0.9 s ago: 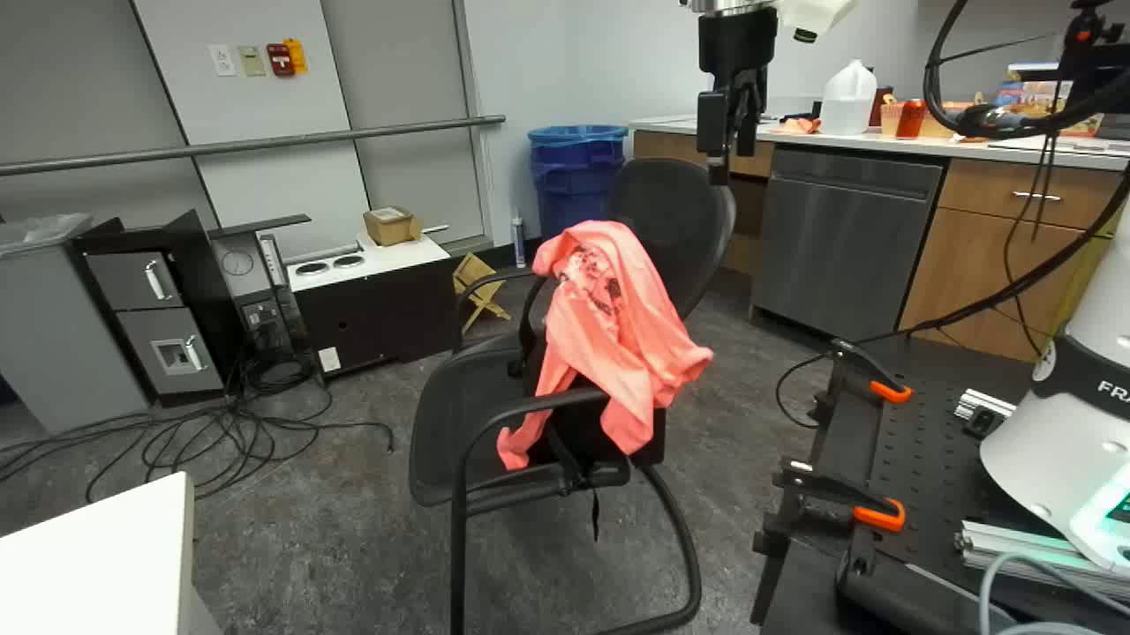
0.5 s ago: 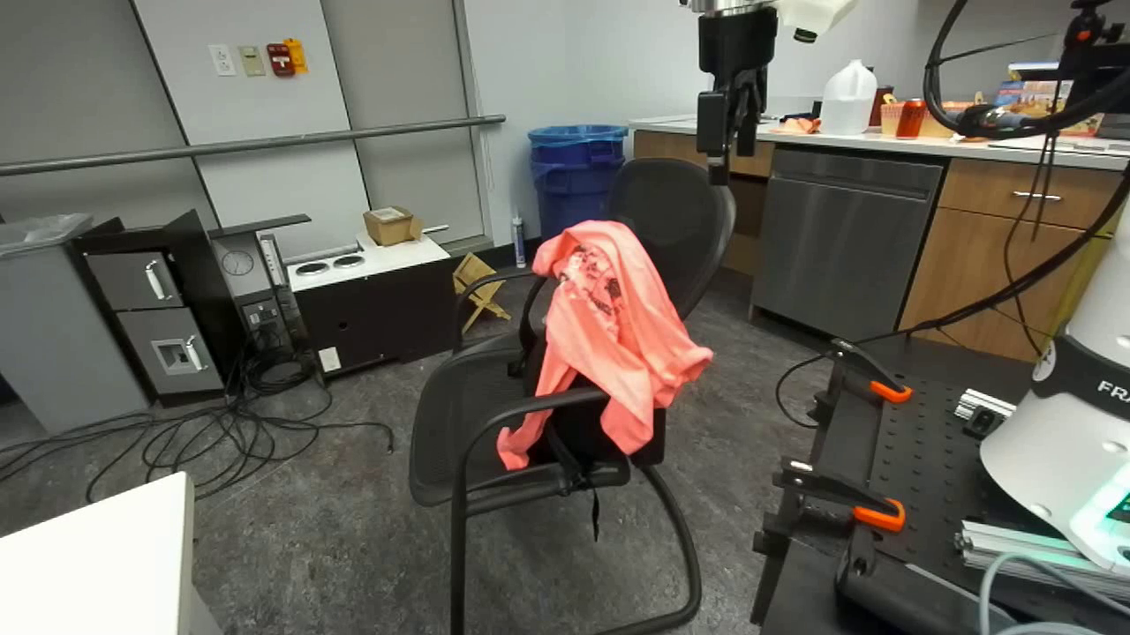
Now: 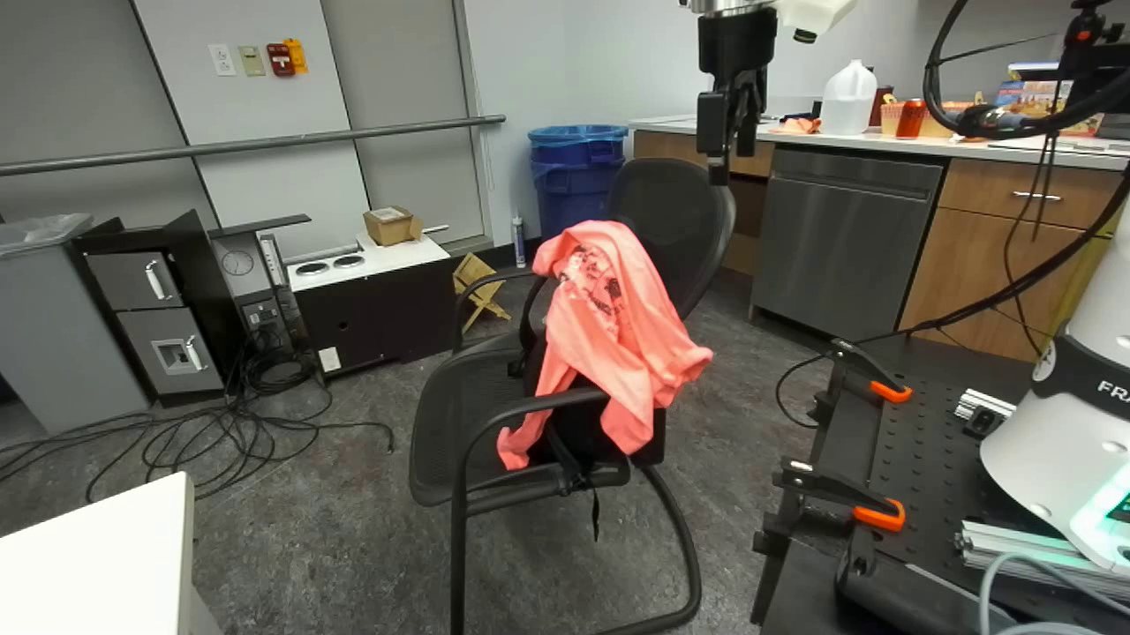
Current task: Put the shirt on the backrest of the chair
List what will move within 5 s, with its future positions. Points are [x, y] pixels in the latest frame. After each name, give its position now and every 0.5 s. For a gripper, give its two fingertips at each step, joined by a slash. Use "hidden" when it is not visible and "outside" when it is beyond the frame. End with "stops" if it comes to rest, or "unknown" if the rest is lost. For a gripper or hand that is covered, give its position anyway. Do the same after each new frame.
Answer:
coral pink shirt: [609, 332] [609, 332] [609, 332] [609, 332] [609, 332] [609, 333] [611, 333] [618, 326] [631, 310] [641, 279] [649, 237]
gripper: [743, 154]/[718, 182] [708, 157]/[681, 182] [661, 189]/[631, 213] [641, 225]/[606, 246] [637, 232]/[600, 252] [627, 243]/[594, 261] [617, 253]/[605, 260] [632, 249]/[628, 251] [657, 207]/[654, 209] [661, 153]/[657, 154] [670, 111]/[665, 111]

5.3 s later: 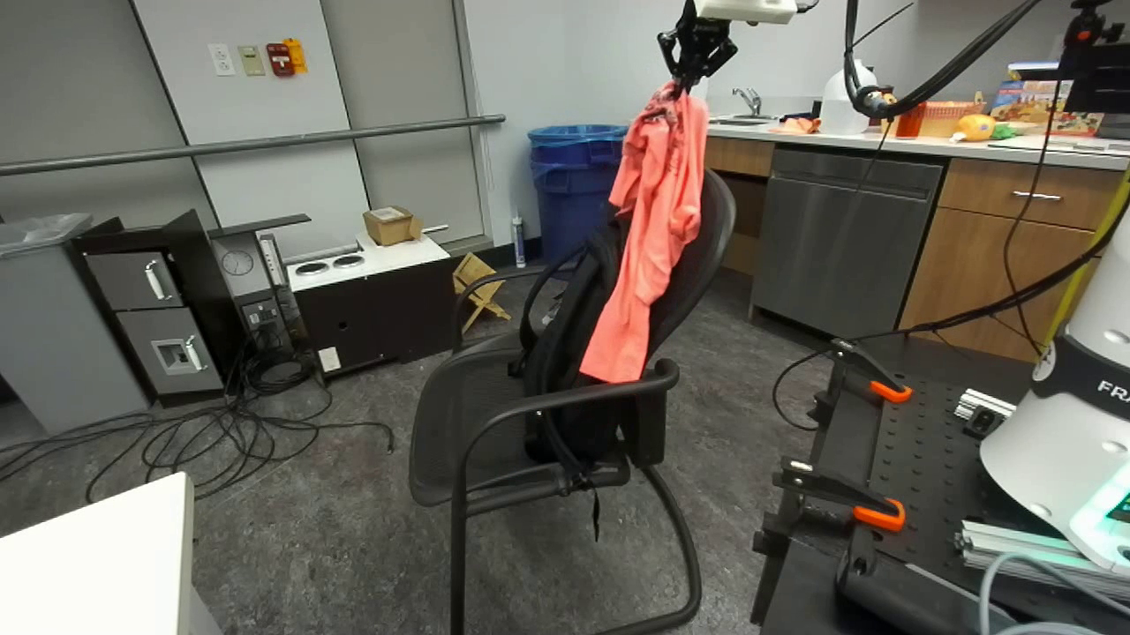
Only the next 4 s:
gripper: [683, 97]/[678, 97] [716, 99]/[711, 98] [744, 144]/[739, 144] [755, 179]/[750, 179] [788, 183]/[764, 186] [805, 155]/[756, 163] [803, 114]/[753, 117] [799, 88]/[748, 87] [796, 85]/[745, 83]

